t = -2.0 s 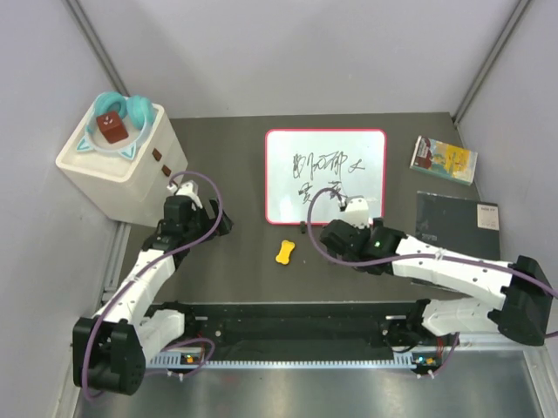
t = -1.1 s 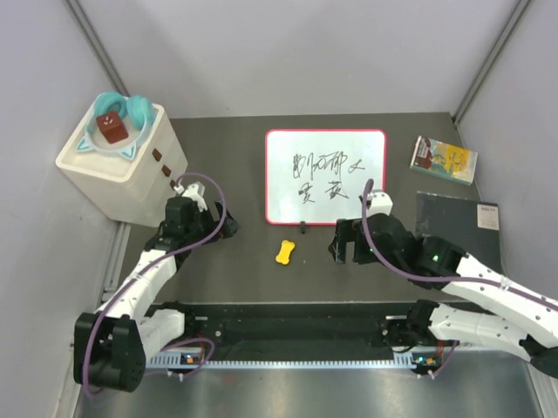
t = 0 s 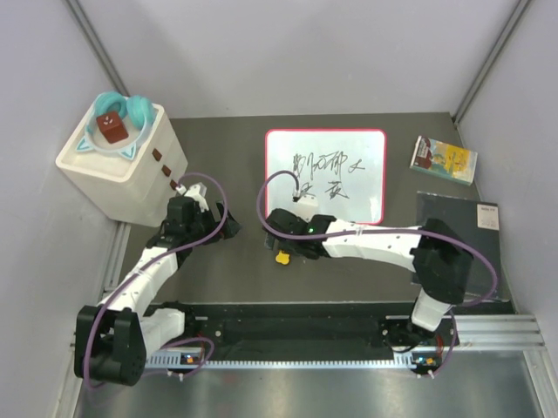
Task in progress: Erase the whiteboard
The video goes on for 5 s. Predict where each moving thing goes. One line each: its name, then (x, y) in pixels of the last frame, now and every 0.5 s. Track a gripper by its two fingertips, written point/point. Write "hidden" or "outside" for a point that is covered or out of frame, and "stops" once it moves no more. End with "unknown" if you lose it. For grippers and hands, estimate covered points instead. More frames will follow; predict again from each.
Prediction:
yellow bone-shaped eraser: (285, 252) (285, 252) (285, 252) (286, 252) (299, 249) (324, 233) (344, 218) (340, 211) (335, 206) (334, 203) (345, 191)
robot's left gripper: (217, 234)/(240, 227) (217, 234)/(240, 227) (217, 234)/(240, 227) (217, 235)/(240, 228) (220, 234)/(243, 228) (237, 221)/(255, 216) (260, 211)/(267, 206) (269, 206)/(273, 201) (280, 205)/(281, 203) (281, 207)/(282, 206) (283, 207)/(284, 207)
robot's right gripper: (271, 241)/(299, 246) (275, 249)/(296, 253) (276, 250)/(291, 253) (286, 249)/(288, 250) (295, 249)/(299, 249) (335, 225)/(339, 225) (347, 213)/(351, 214) (341, 209)/(344, 210) (335, 203)/(338, 203) (334, 201)/(337, 202) (349, 186)/(352, 187)

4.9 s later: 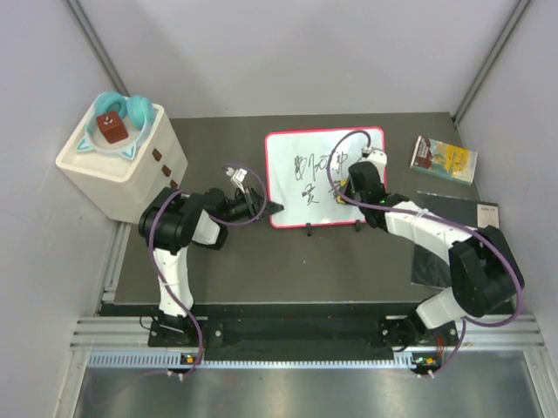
robot's right gripper: (345, 189)/(348, 190) (346, 182)/(349, 183) (327, 181)/(330, 181) (342, 184)/(345, 185) (344, 186)/(346, 187) (363, 195)/(366, 197) (347, 194)/(350, 196) (299, 199)/(302, 199) (298, 199)/(301, 199) (321, 179)/(324, 180) (361, 162)/(364, 163)

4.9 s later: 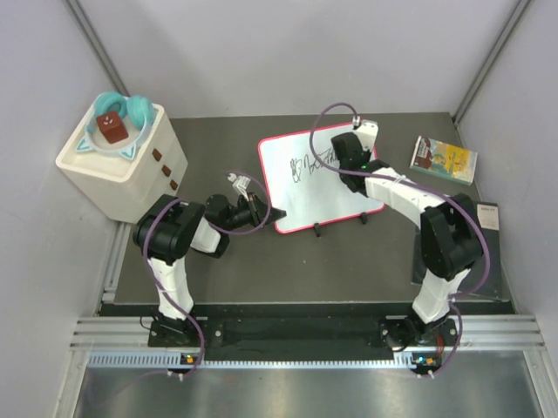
robot's right gripper: (353, 165)/(356, 165) (365, 160)/(368, 161) (330, 157)/(333, 157) (276, 174)/(280, 173) (284, 178)/(288, 177) (313, 180)/(316, 180) (321, 175)/(324, 175) (299, 196)/(302, 195) (286, 200)/(290, 199) (289, 199)/(292, 198) (308, 197)/(311, 197)

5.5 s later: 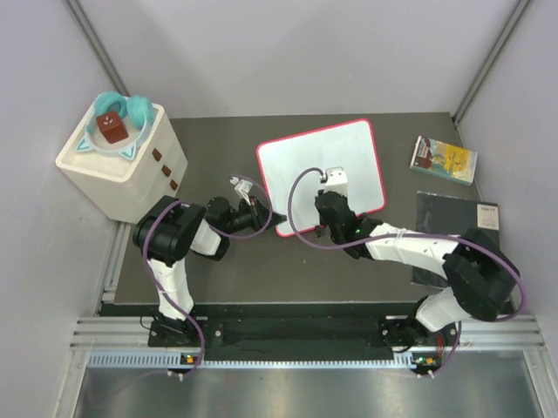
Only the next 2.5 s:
robot's left gripper: (285, 217)/(286, 218) (285, 218)/(286, 218) (284, 218)/(286, 219) (283, 219)/(286, 220) (279, 220)/(286, 224) (267, 215)/(282, 223)
robot's right gripper: (324, 204)/(328, 204) (310, 232)/(313, 230) (295, 247)/(319, 235) (296, 246)/(323, 235) (298, 248)/(324, 237) (301, 249)/(329, 238)

